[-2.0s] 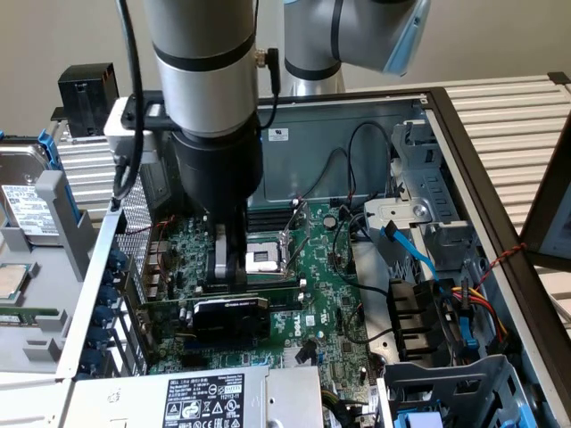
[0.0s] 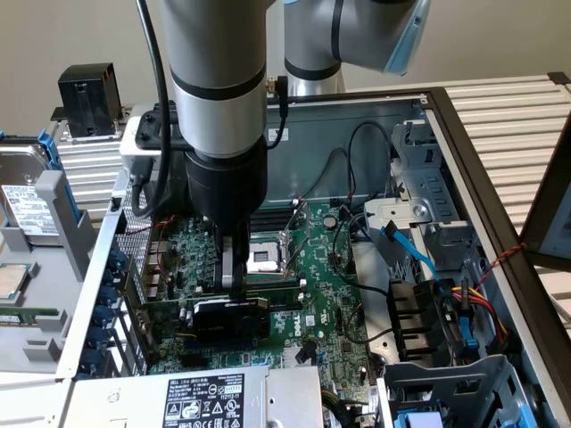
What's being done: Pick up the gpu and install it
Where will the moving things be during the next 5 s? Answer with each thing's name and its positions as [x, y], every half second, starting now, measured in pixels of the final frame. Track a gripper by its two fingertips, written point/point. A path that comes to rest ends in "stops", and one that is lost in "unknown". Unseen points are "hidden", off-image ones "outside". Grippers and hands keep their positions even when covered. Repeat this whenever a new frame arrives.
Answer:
black robot gripper: [237, 300]/[237, 294] [235, 300]/[235, 295] [234, 300]/[234, 295] [232, 301]/[232, 295] [230, 301]/[230, 296] [228, 302]/[228, 296] [227, 303]/[227, 297] [225, 304]/[225, 299] [223, 305]/[223, 300] [220, 306]/[220, 301] [217, 307]/[217, 302]

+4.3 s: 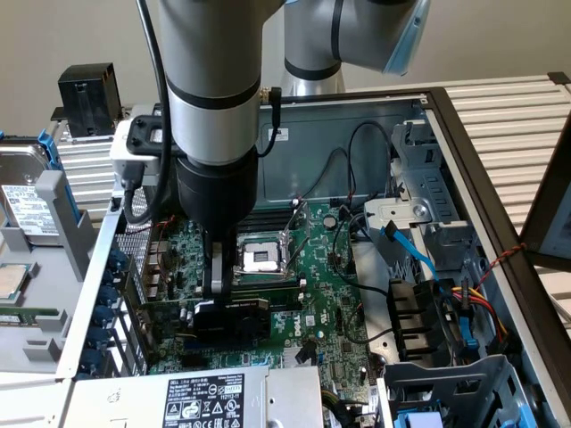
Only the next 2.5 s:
black robot gripper: [221, 306]/[221, 300] [218, 307]/[218, 302] [216, 305]/[216, 300] [213, 299]/[213, 293] [210, 283]/[210, 278] [209, 274]/[209, 268]

